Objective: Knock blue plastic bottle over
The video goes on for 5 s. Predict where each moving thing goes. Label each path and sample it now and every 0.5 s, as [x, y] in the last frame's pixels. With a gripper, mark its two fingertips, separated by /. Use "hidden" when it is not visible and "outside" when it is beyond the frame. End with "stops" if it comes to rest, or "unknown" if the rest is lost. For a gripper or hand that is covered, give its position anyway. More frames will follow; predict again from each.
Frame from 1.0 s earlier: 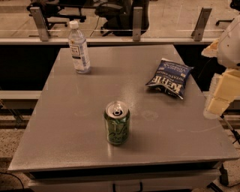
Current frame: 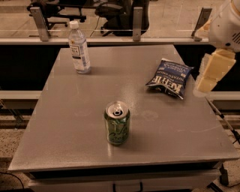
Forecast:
robot gripper with yellow fingers: [198, 95]/[196, 35] [177, 79]/[179, 28] [156, 64]/[161, 21] [137, 53]/[145, 17] [122, 52]/[131, 21] [107, 51]/[117, 26] [96, 52]/[106, 29] [87, 54]/[96, 32] [79, 56]/[87, 35] [75, 56]/[83, 36] [74, 55]/[80, 38]

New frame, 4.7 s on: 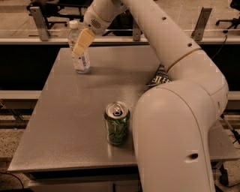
clear plastic bottle with white cap: [79, 48] [79, 48] [79, 48] [82, 45] [88, 44] [94, 44] [101, 45] [104, 45] [108, 50] [110, 56] [112, 60]
robot gripper with yellow fingers: [74, 57]/[81, 37] [74, 54]/[79, 38] [75, 51]/[78, 40] [79, 48]/[82, 37] [85, 47]/[87, 36] [93, 48]/[93, 36] [101, 49]/[99, 36] [106, 49]/[102, 36] [110, 53]/[105, 41] [112, 59]/[107, 47] [115, 64]/[109, 52]

